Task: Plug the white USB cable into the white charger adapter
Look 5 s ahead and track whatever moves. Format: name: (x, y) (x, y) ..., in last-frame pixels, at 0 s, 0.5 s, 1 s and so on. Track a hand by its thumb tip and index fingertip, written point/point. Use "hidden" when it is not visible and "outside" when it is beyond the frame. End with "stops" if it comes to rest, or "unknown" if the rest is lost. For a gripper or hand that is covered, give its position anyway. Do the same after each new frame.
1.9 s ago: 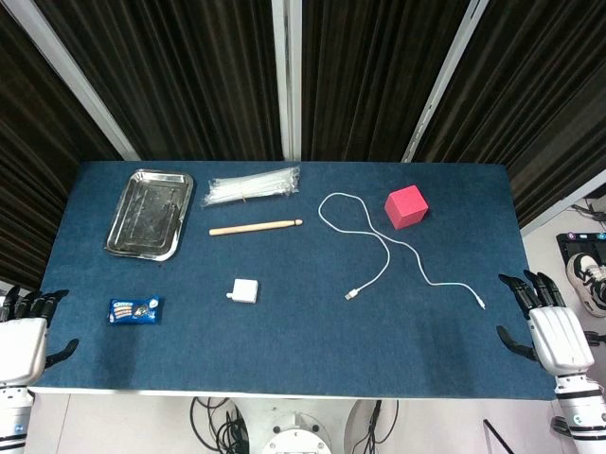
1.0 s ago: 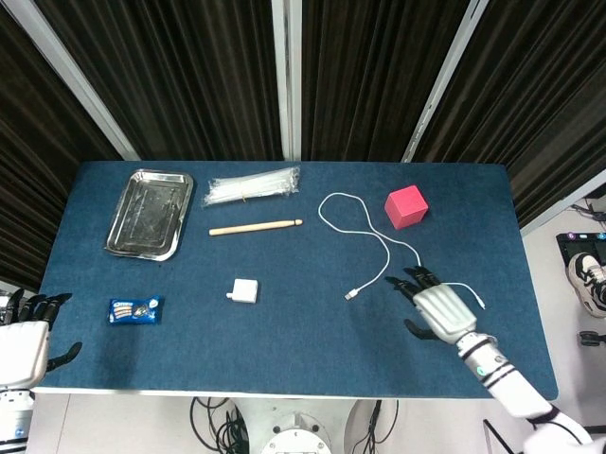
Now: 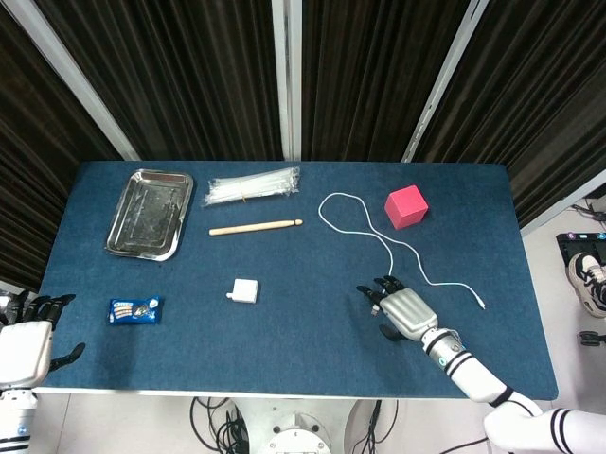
left robot hand: (84, 344)/(75, 296) (87, 345)/(78, 297) (86, 347)/(76, 299) (85, 349)/(74, 301) (85, 350)/(74, 303) (85, 352)/(74, 304) (95, 348)/(86, 300) (137, 330)/(143, 283) (200, 316)/(216, 271) (232, 307)/(251, 269) (238, 305)/(256, 273)
right robot hand: (381, 326)/(357, 288) (403, 319)/(385, 296) (395, 311)/(378, 295) (386, 306)/(370, 293) (383, 305)/(368, 294) (382, 305)/(366, 295) (381, 303)/(366, 292) (377, 293)/(364, 278) (373, 279)/(361, 261) (376, 270)/(365, 251) (383, 269)/(373, 251)

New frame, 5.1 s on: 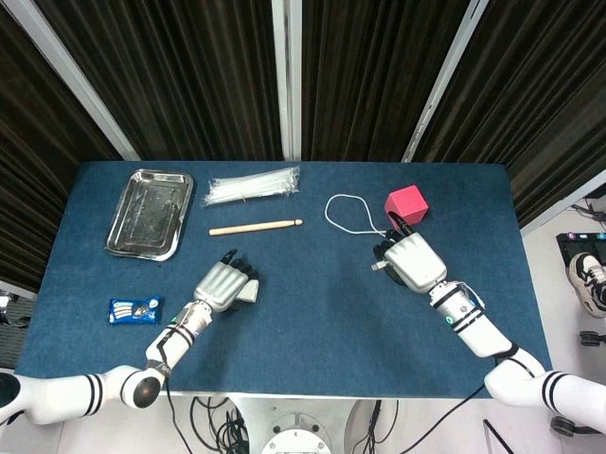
white USB cable: (398, 240) (396, 240) (383, 237) (376, 236) stops
white charger adapter: (245, 290) (247, 289) (250, 278) (259, 274) (265, 271) (269, 271) stops
left robot hand: (240, 305)/(258, 274) (245, 304)/(259, 272) (251, 296)/(259, 259) (259, 292)/(268, 255) (266, 288)/(276, 252) (269, 289)/(280, 253) stops
right robot hand: (384, 269)/(375, 251) (383, 271)/(372, 253) (343, 281)/(334, 261) (307, 279)/(299, 257) (294, 277)/(288, 254) stops

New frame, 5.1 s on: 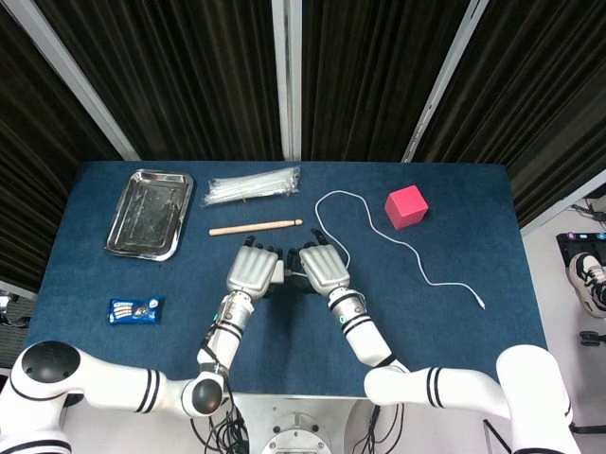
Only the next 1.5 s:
white charger adapter: (272, 271) (273, 271) (272, 272) (259, 273)
left robot hand: (273, 288)/(282, 252) (274, 288)/(283, 252) (274, 289)/(283, 253) (260, 291)/(269, 254)
right robot hand: (294, 279)/(289, 255) (294, 279)/(289, 255) (294, 279)/(288, 255) (325, 275)/(313, 235)

